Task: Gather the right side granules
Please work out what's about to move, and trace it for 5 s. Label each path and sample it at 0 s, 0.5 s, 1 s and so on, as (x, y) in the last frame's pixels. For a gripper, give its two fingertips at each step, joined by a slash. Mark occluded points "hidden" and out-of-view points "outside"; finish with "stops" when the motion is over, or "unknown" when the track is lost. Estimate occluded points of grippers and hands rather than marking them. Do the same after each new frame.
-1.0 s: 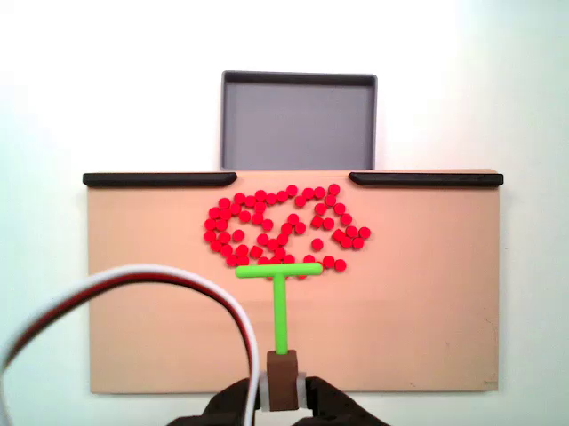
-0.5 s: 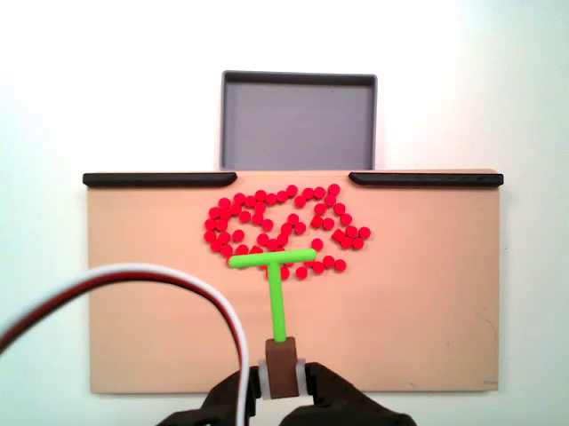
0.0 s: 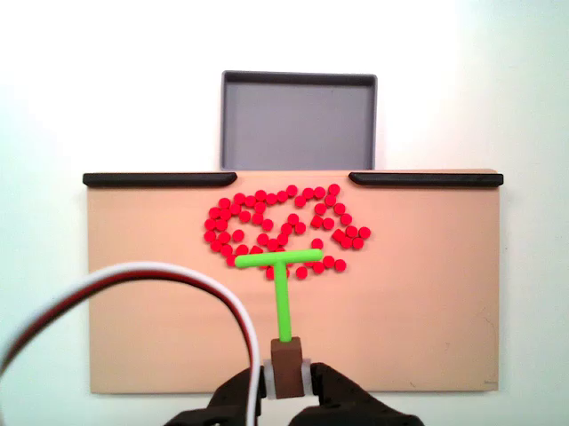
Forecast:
green T-shaped pusher with brown handle: (284, 320) (283, 320) (297, 320) (311, 320) (346, 333) (407, 358) (436, 351) (449, 321) (454, 284) (448, 268) (435, 262)
black robot gripper: (266, 367)/(309, 364) (266, 367)/(309, 364) (284, 368)/(326, 362) (302, 370)/(343, 360) (354, 380)/(387, 361) (445, 396)/(461, 366) (478, 383)/(488, 352) (484, 354)/(496, 321) (486, 318)/(498, 285) (478, 298)/(490, 267) (466, 290)/(477, 260)

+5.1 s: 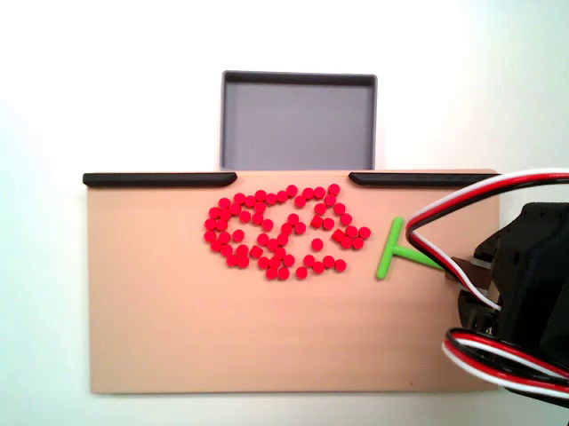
green T-shaped pusher with brown handle: (433, 261) (424, 256) (413, 251) (400, 250) (386, 248) (377, 246) (368, 243) (378, 252) (388, 261) (336, 280) (264, 300)
black robot gripper: (464, 288)/(474, 258) (455, 283)/(467, 253) (445, 277)/(454, 247) (431, 275)/(440, 244) (416, 271)/(424, 241) (407, 268)/(415, 238) (397, 265)/(405, 235) (401, 282)/(417, 256) (404, 298)/(429, 276) (336, 320)/(369, 307) (247, 339)/(284, 337)

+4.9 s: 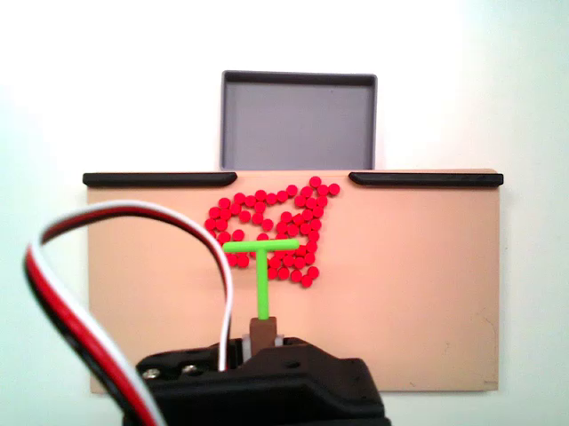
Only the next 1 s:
green T-shaped pusher with brown handle: (262, 301) (273, 297) (281, 296)
black robot gripper: (244, 340)/(282, 338) (255, 334)/(292, 332) (265, 333)/(301, 330)

